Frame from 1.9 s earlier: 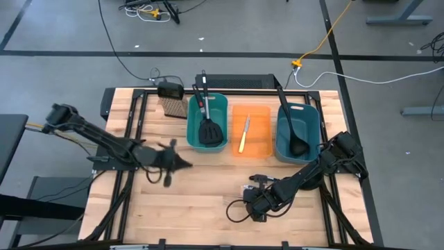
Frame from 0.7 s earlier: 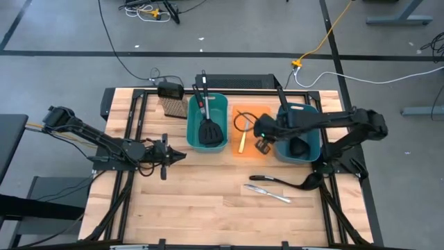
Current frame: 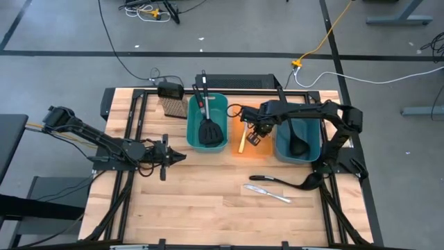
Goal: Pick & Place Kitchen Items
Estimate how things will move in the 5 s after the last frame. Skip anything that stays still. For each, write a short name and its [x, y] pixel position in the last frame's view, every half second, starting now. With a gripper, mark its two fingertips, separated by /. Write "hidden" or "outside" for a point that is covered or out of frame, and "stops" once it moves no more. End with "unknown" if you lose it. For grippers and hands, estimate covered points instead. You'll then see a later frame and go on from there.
robot's right gripper: [260, 132]/[261, 132] [255, 128]/[256, 127] [253, 133]/[254, 132] [252, 137]/[254, 135] [251, 140]/[253, 138] [254, 135]/[257, 131] [249, 127]/[249, 127] [268, 146]/[268, 145] [274, 158]/[274, 158] [270, 166]/[270, 166] [265, 166]/[265, 164]

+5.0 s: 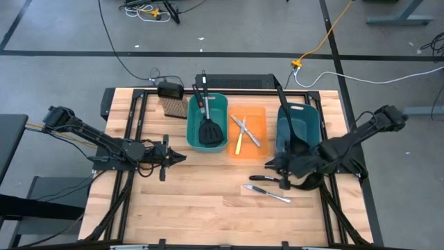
black ladle: [290, 182] [290, 182] [290, 182] [290, 182] [288, 179] [285, 175] [285, 169] [291, 158] [300, 137] [306, 122] [305, 124]
robot's right gripper: [265, 167]/[265, 165] [267, 183]/[268, 173] [267, 183]/[268, 174] [269, 182]/[270, 175] [265, 182]/[265, 179] [252, 189]/[252, 185] [266, 172]/[265, 169] [287, 154]/[287, 150] [306, 120]/[306, 117] [307, 107]/[309, 104] [299, 105]/[302, 104]

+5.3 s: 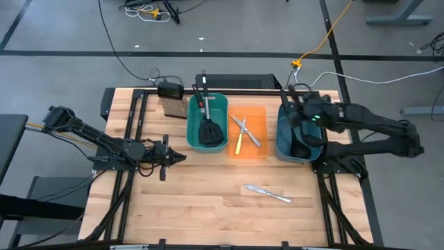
black ladle: [305, 125] [297, 129] [293, 132] [290, 134] stops
robot's left gripper: [187, 157]/[187, 158] [187, 157]/[187, 159] [187, 157]/[187, 159] [187, 157]/[187, 159] [187, 157]/[187, 159] [187, 157]/[187, 159] [187, 158]/[187, 159] [187, 158]/[187, 159] [204, 160]/[204, 162] [251, 188]/[250, 190] [272, 191]/[271, 193]
robot's right gripper: [294, 105]/[297, 104] [279, 109]/[281, 108] [278, 113]/[281, 112] [275, 117]/[280, 113] [273, 105]/[275, 102] [298, 122]/[298, 122] [299, 131]/[299, 130] [289, 139]/[289, 138] stops

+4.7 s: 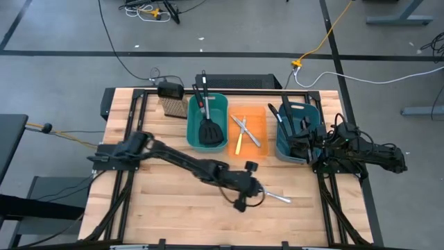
silver table knife: [267, 193] [267, 193] [267, 193] [267, 193] [265, 194] [259, 195] [254, 196] [250, 198] [246, 199] stops
robot's left gripper: [262, 189]/[261, 190] [278, 195]/[277, 198] [280, 190]/[276, 201] [272, 189]/[270, 198] [262, 193]/[261, 196] [251, 195]/[251, 198] [249, 196]/[248, 198] [244, 198]/[243, 201] [238, 191]/[236, 197] [235, 188]/[235, 189] [219, 174]/[219, 174]

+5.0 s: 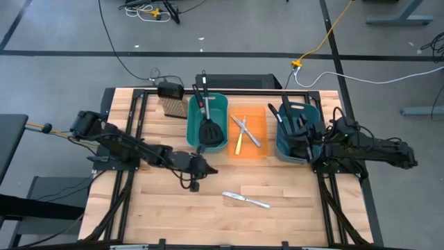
robot's left gripper: [219, 173]/[219, 173] [219, 171]/[219, 171] [219, 172]/[219, 173] [220, 174]/[219, 174] [220, 174]/[220, 174] [220, 174]/[220, 174] [220, 174]/[220, 174] [219, 179]/[219, 179] [228, 189]/[228, 190] stops
robot's right gripper: [284, 138]/[284, 138] [276, 152]/[276, 152] [266, 186]/[266, 186] [264, 197]/[265, 193] [263, 207]/[266, 197] [261, 209]/[263, 202] [264, 208]/[265, 201] [265, 202]/[266, 198] stops

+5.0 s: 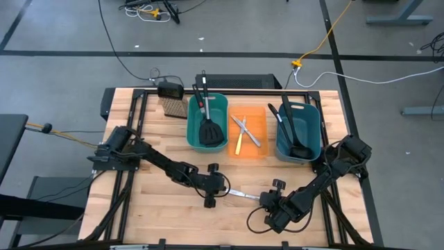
silver table knife: [246, 196] [246, 196] [246, 196] [247, 196] [248, 196] [248, 196] [248, 195] [248, 195] [248, 195] [250, 193] [250, 187]
robot's left gripper: [227, 189]/[227, 189] [228, 190]/[228, 191] [227, 190]/[227, 191] [226, 192]/[226, 192] [226, 192]/[226, 192] [226, 192]/[226, 193] [226, 193]/[226, 193] [226, 193]/[226, 193] [227, 193]/[227, 193] [227, 193]/[227, 194] [220, 196]/[220, 197]
robot's right gripper: [266, 202]/[267, 197] [265, 201]/[266, 197] [265, 202]/[266, 197] [265, 202]/[266, 197] [271, 204]/[272, 199] [270, 202]/[271, 196] [268, 200]/[269, 195] [268, 200]/[269, 195] [268, 199]/[269, 195] [268, 198]/[269, 194] [269, 193]/[269, 189]

